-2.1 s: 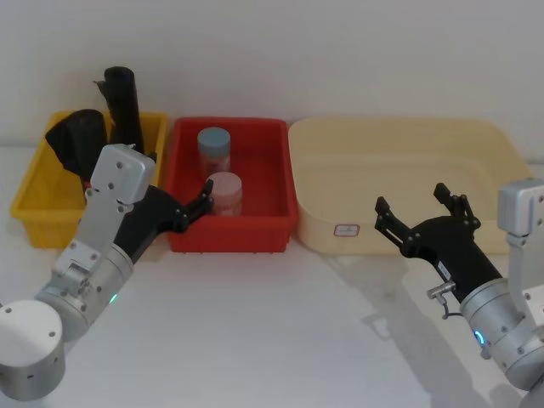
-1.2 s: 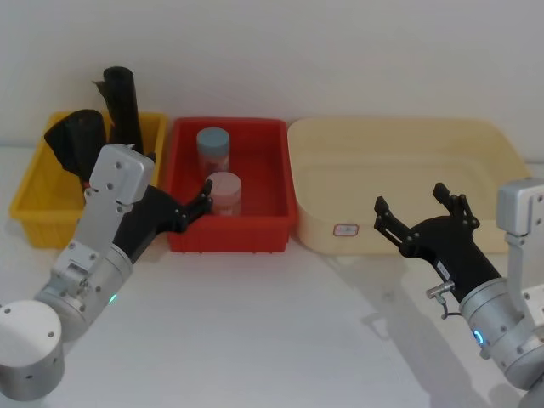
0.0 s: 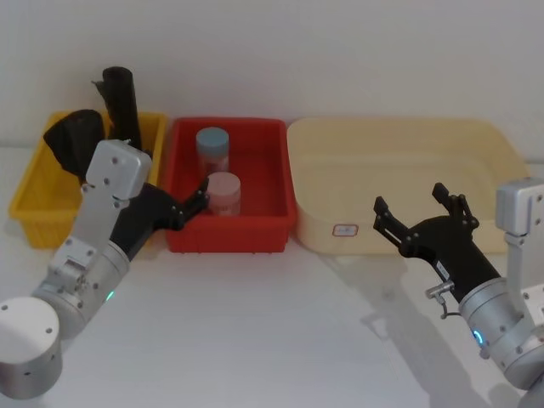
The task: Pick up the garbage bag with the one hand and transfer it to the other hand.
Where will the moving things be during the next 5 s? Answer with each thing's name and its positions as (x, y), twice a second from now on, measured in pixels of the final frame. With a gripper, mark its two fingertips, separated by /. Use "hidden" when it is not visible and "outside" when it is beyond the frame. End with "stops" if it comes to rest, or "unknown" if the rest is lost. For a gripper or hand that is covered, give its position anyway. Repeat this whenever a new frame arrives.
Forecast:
robot's left gripper: (175, 148)/(228, 179) (146, 148)/(203, 175) (82, 154)/(144, 173) (41, 148)/(104, 159) (35, 149)/(94, 157) (57, 150)/(111, 162) (71, 153)/(123, 168) (86, 151)/(135, 167) (92, 146)/(141, 163) (99, 146)/(138, 160) (107, 149)/(130, 157)
robot's right gripper: (389, 209)/(445, 195) (389, 209)/(445, 196) (389, 209)/(445, 196) (389, 209)/(445, 196) (389, 209)/(445, 195) (389, 209)/(445, 196) (389, 209)/(445, 196) (389, 209)/(445, 195) (389, 209)/(445, 195) (389, 209)/(445, 195) (378, 206)/(432, 191)

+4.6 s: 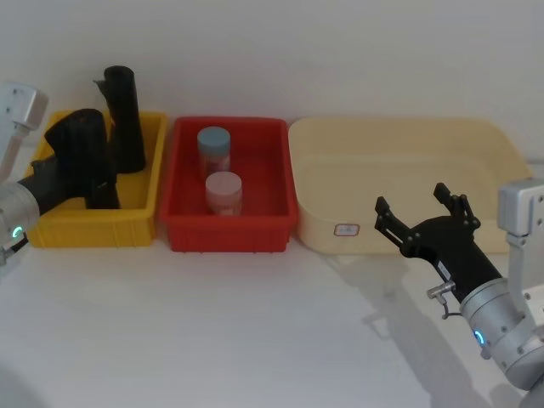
toothpick jar with pink lid: (223, 196) (223, 196) (223, 196) (223, 196) (223, 196) (223, 196) (223, 195) (226, 194) (228, 192) (231, 186) (254, 160)
robot's right gripper: (389, 209)/(445, 196) (372, 205)/(425, 189) (305, 196)/(353, 172) (235, 178)/(279, 151) (210, 180)/(252, 152) (208, 182)/(250, 156) (213, 193)/(254, 168) (218, 202)/(257, 178) (221, 202)/(249, 184) (223, 198)/(249, 182) (247, 161)/(276, 146)

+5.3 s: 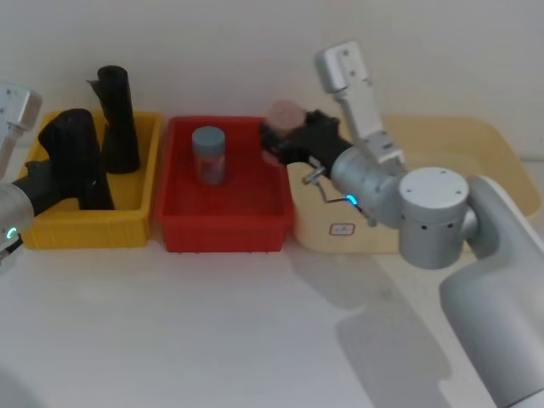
black garbage bag roll: (88, 160) (88, 160) (88, 160) (88, 157) (94, 138) (121, 86) (153, 41) (199, 27) (225, 22) (230, 20) (231, 20)
toothpick jar with pink lid: (283, 133) (357, 112) (403, 120) (396, 164) stops
robot's left gripper: (109, 149)/(128, 156) (109, 149)/(128, 156) (109, 149)/(128, 156) (109, 149)/(128, 156) (116, 120)/(135, 129) (137, 57)/(155, 68) (186, 26)/(201, 40) (231, 14)/(243, 27) (254, 7)/(263, 19) (258, 4)/(267, 16) (259, 3)/(268, 16)
robot's right gripper: (282, 132)/(314, 118) (354, 109)/(389, 100) (407, 108)/(444, 101) (411, 108)/(468, 99) (415, 108)/(472, 99) (414, 107)/(472, 98) (395, 106)/(451, 91) (367, 106)/(420, 84) (327, 107)/(374, 78) (295, 103)/(338, 71) (277, 100)/(317, 66)

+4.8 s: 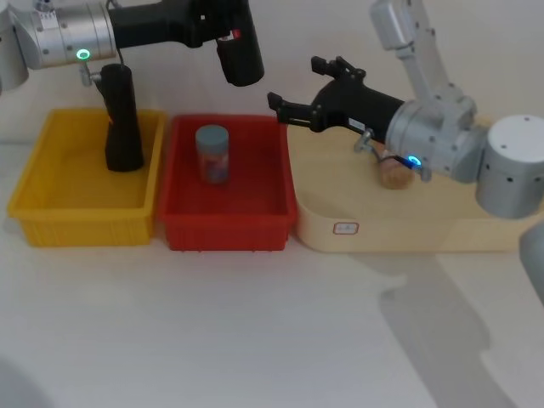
black garbage bag roll: (231, 20) (231, 20) (231, 20) (229, 20) (228, 20) (228, 20) (228, 20) (228, 20) (260, 16) (292, 11) (329, 10)
robot's left gripper: (259, 3)/(268, 16) (259, 3)/(268, 16) (259, 3)/(269, 16) (259, 3)/(269, 16) (259, 3)/(269, 16) (259, 3)/(268, 16) (259, 3)/(268, 16) (259, 2)/(270, 17) outside/(275, 24) stops
robot's right gripper: (282, 104)/(323, 70) (266, 91)/(307, 58) (244, 77)/(284, 46) (228, 74)/(266, 44) (217, 75)/(253, 43) (215, 71)/(246, 43) (220, 65)/(239, 48) (220, 65)/(239, 48) (224, 61)/(243, 44) (260, 47)/(282, 33) (317, 49)/(341, 38)

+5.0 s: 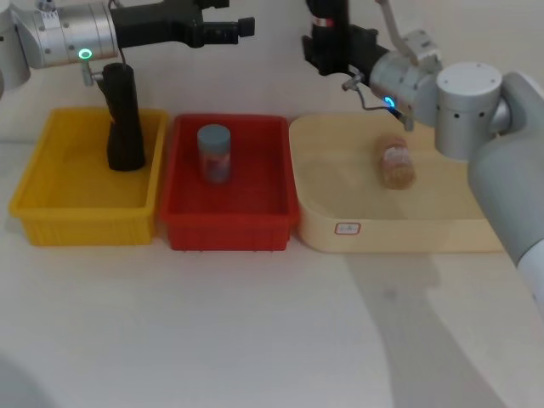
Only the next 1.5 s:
black garbage bag roll: (329, 10) (378, 60) (375, 141) (378, 179)
toothpick jar with pink lid: (394, 162) (394, 162) (436, 177) (454, 184)
robot's right gripper: (317, 49)/(341, 38) (370, 63)/(398, 55) (383, 73)/(432, 61) (389, 76)/(439, 64)

